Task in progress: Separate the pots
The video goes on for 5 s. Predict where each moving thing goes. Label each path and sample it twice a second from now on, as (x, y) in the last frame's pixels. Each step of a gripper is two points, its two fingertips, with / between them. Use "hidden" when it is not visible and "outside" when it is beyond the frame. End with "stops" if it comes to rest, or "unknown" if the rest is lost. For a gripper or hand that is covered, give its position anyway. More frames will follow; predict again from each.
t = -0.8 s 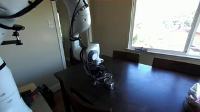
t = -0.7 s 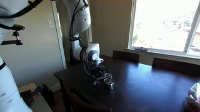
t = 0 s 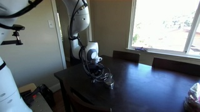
gripper: (95, 79)/(92, 79) (95, 77)/(92, 77) (95, 74)/(92, 74) (94, 70)/(91, 71) (94, 67)/(92, 67) (95, 66)/(92, 66) (98, 68)/(95, 68) (101, 73)/(99, 72) (101, 75)/(99, 75) (102, 74)/(96, 73) (101, 70)/(93, 69)

